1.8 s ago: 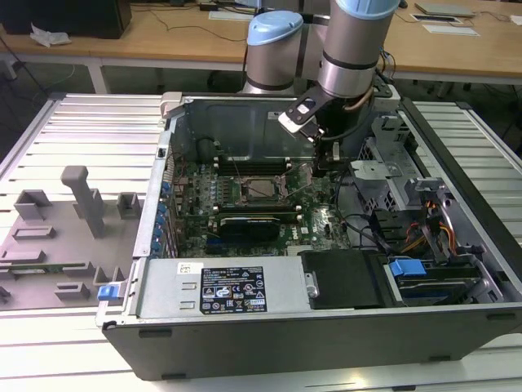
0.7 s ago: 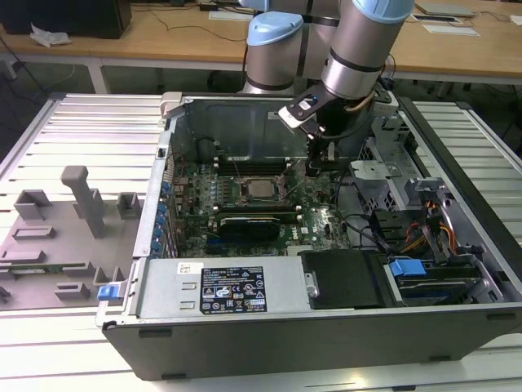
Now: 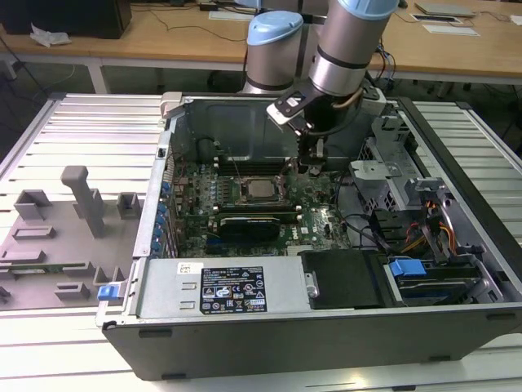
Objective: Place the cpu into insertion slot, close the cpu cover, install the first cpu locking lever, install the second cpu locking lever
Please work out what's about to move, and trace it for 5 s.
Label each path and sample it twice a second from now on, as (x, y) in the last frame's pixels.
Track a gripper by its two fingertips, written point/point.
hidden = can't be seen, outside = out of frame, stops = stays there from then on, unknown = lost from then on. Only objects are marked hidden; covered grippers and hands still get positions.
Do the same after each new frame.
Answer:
metal cpu socket cover: (287, 175) (282, 174) (273, 179) (263, 189) stops
gripper: (301, 171)/(301, 171) (293, 170)/(293, 170) (286, 169)/(286, 169) (285, 169)/(285, 169) (282, 172)/(282, 172) (281, 175)/(281, 175) (275, 179)/(275, 178) (271, 179)/(271, 179) (266, 180)/(266, 179) stops

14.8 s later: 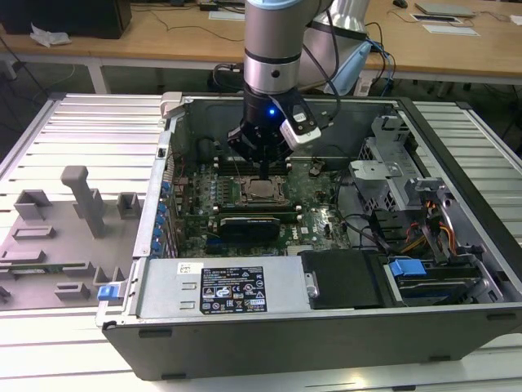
gripper: (264, 176)/(263, 176) (264, 176)/(263, 176) (264, 176)/(263, 176) (264, 176)/(263, 176) (264, 174)/(263, 174) (264, 173)/(263, 173) (263, 173)/(263, 173) (258, 173)/(258, 173) (249, 173)/(249, 173) (241, 173)/(241, 173) (232, 173)/(231, 173)

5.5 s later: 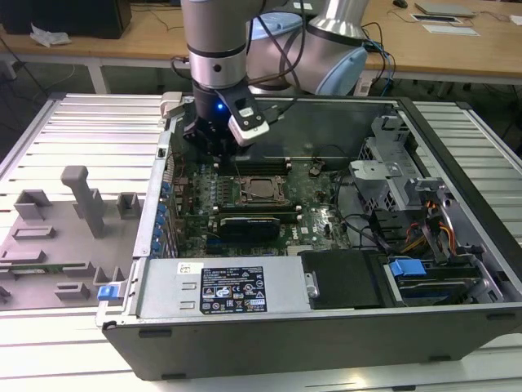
thin metal cpu locking lever: (235, 164) (235, 164) (235, 164) (235, 164) (238, 164) (242, 165) (247, 167) (251, 168) (256, 170) stops
gripper: (227, 170)/(227, 170) (225, 164)/(225, 164) (225, 157)/(224, 157) (225, 157)/(224, 157) (229, 157)/(229, 157) (237, 158)/(236, 158) (244, 159)/(244, 159) (249, 159)/(249, 159) (255, 160)/(255, 160) (261, 160)/(261, 160) (262, 163)/(262, 163)

